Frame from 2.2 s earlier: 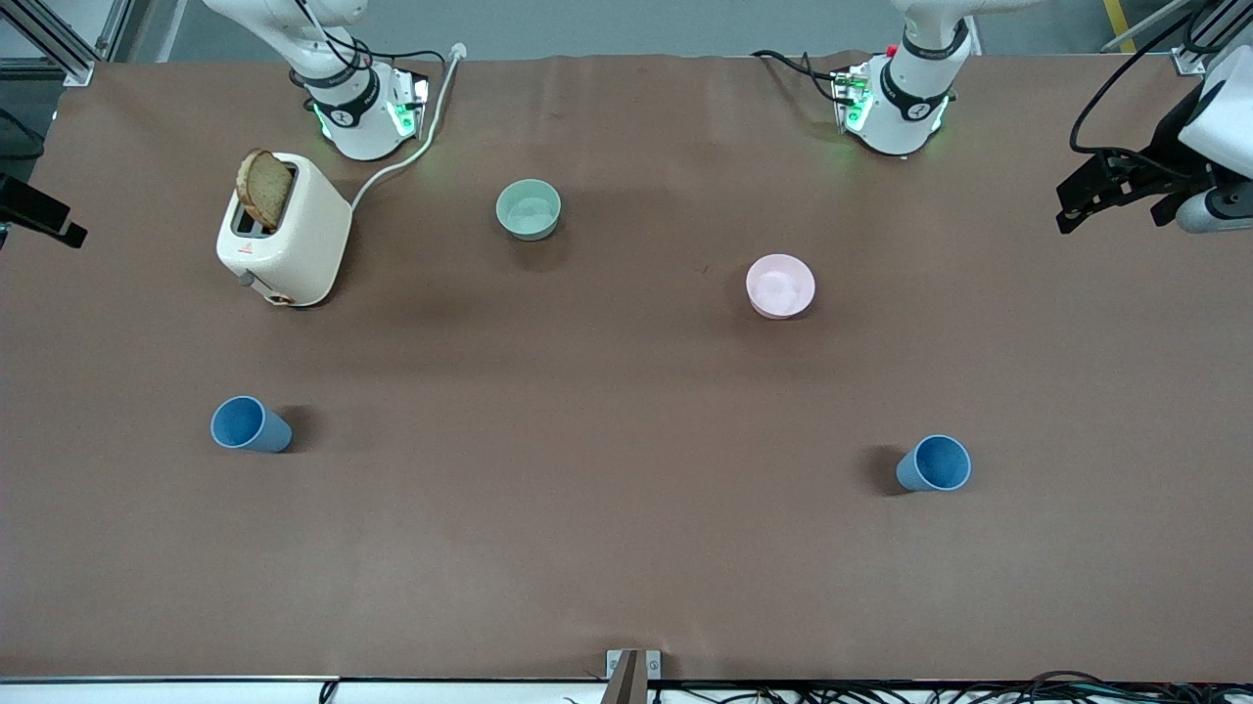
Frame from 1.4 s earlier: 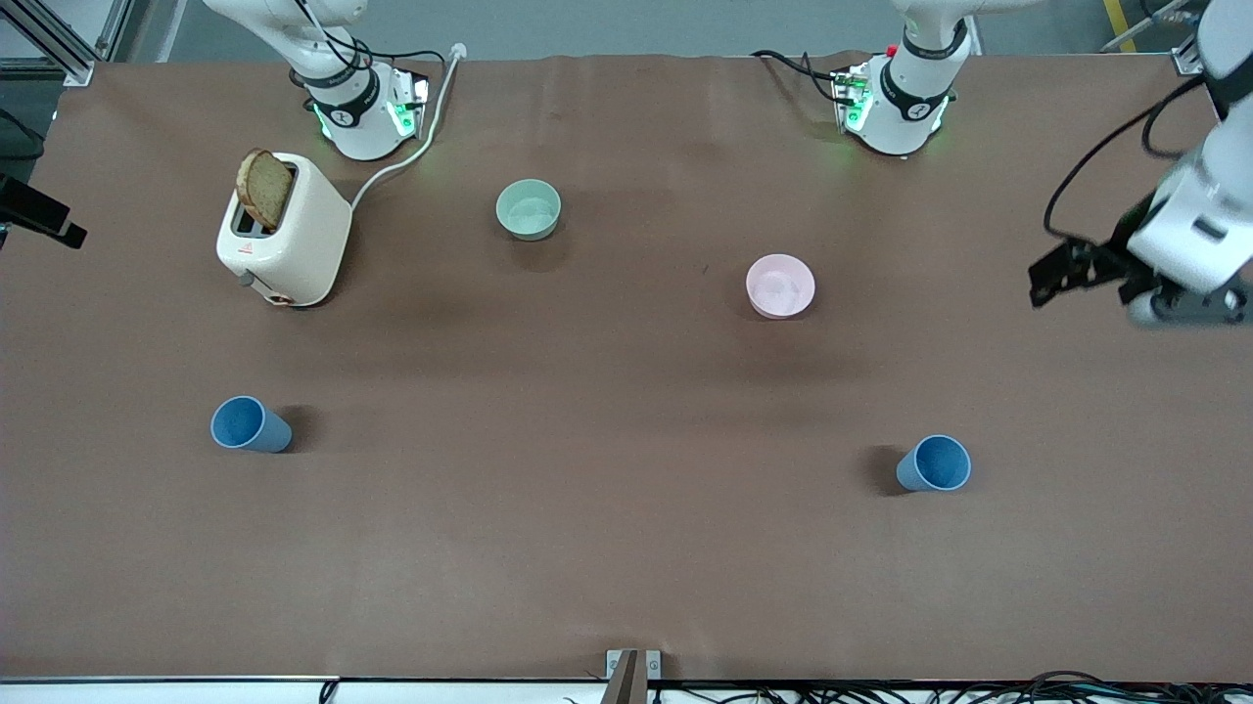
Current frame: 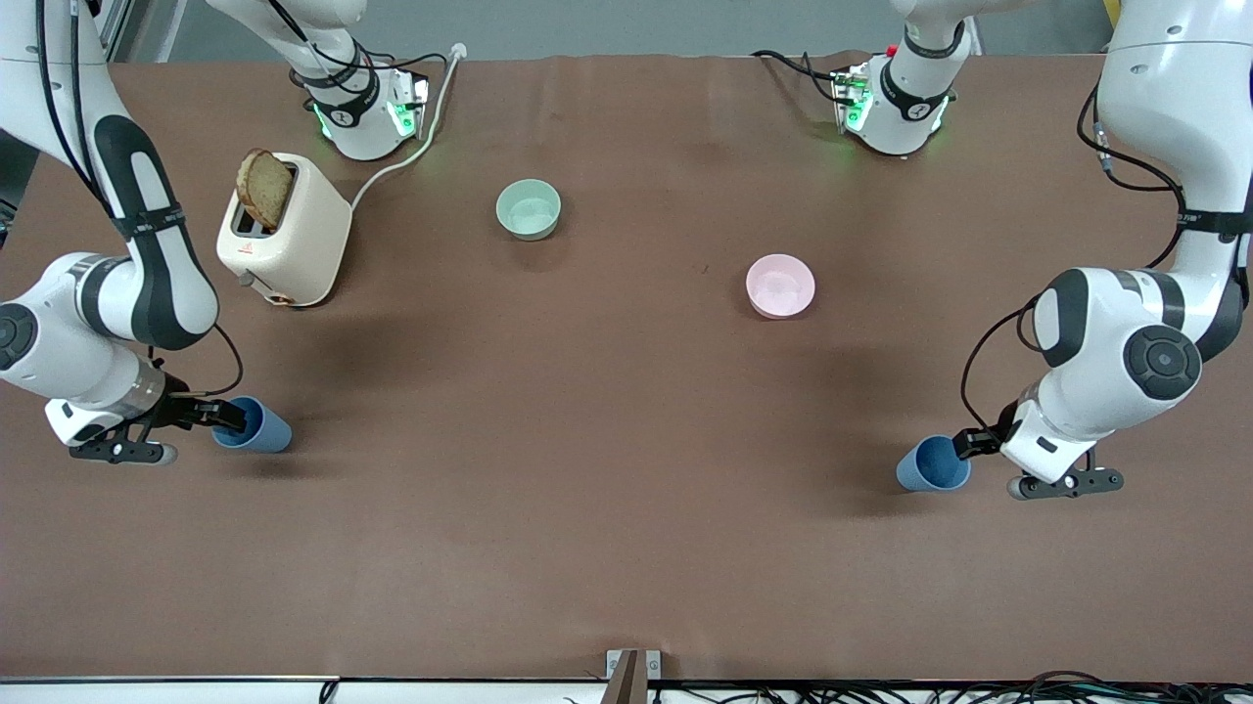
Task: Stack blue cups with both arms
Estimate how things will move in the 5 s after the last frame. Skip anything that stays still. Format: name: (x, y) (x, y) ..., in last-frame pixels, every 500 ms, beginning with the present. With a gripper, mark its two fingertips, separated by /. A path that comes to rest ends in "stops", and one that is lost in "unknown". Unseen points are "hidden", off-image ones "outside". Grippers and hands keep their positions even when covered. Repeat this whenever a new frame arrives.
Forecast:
blue cup: (251, 424) (251, 424) (247, 427) (225, 419) (169, 353) (151, 307) (173, 292) (271, 303) (341, 314) (404, 321) (508, 336)
blue cup: (934, 463) (934, 463) (935, 465) (950, 470) (962, 471) (910, 458) (817, 437) (654, 387) (616, 375) stops
robot's left gripper: (961, 455)/(1002, 451) (954, 461)/(981, 458) (958, 463)/(961, 463) (974, 474)/(977, 474) (993, 472)/(997, 471) (970, 463)/(973, 462) (836, 430)/(840, 429) (677, 381)/(680, 380) (630, 365)/(633, 364) (621, 384)/(657, 369) (768, 417)/(831, 389)
robot's right gripper: (187, 424)/(238, 427) (209, 429)/(239, 431) (224, 432)/(229, 432) (194, 424)/(196, 425) (152, 363)/(155, 363) (93, 269)/(96, 269) (139, 295)/(142, 295) (235, 302)/(239, 303) (311, 315)/(314, 316) (371, 319)/(374, 320) (488, 329)/(491, 330)

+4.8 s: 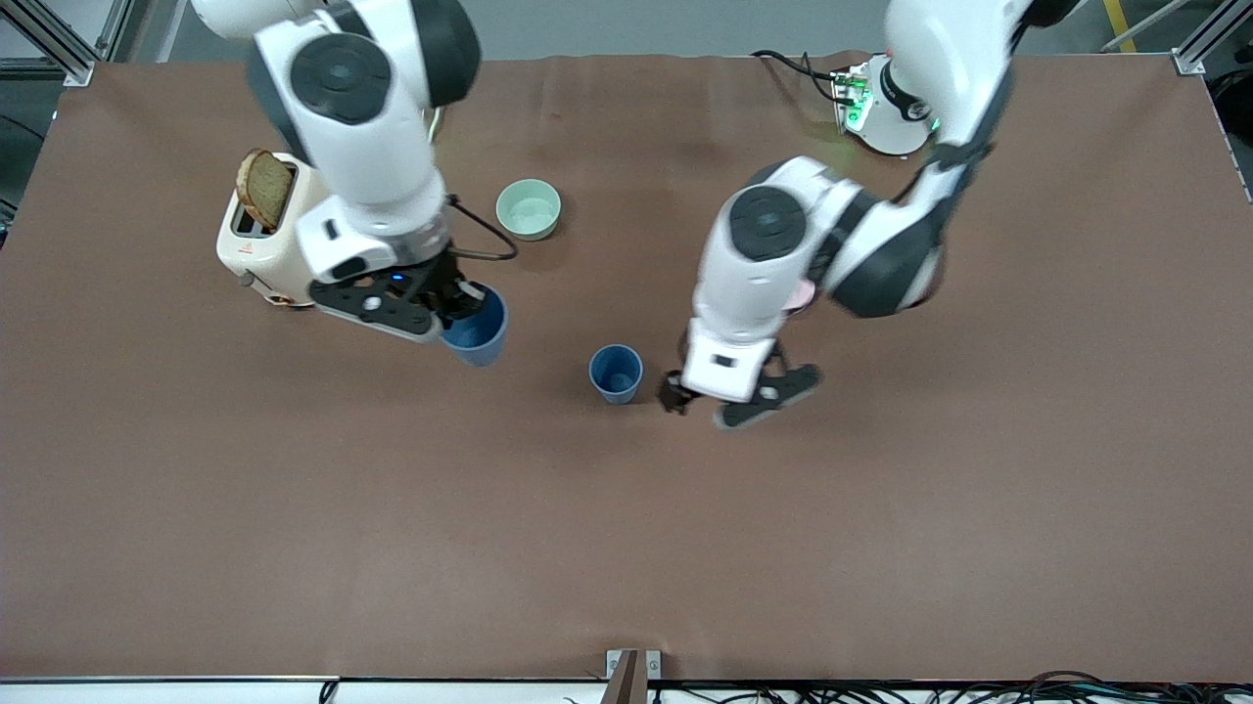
blue cup: (474, 325) (559, 353) (610, 360) (619, 358) (623, 358) (626, 359) (622, 362) (617, 366) stops
robot's left gripper: (682, 409)/(739, 382) (904, 406)/(973, 376) (1038, 324)/(1125, 304) (1095, 234)/(1186, 229) (1044, 202)/(1132, 203) (1045, 208)/(1132, 208) stops
robot's right gripper: (445, 322)/(448, 323) (539, 347)/(542, 348) (582, 354)/(585, 355) (588, 352)/(591, 353) (593, 352)/(595, 352) (598, 354)/(601, 354) (595, 357)/(598, 358) (590, 355)/(605, 359) (563, 365)/(606, 376) (330, 354)/(398, 389) (105, 283)/(179, 314)

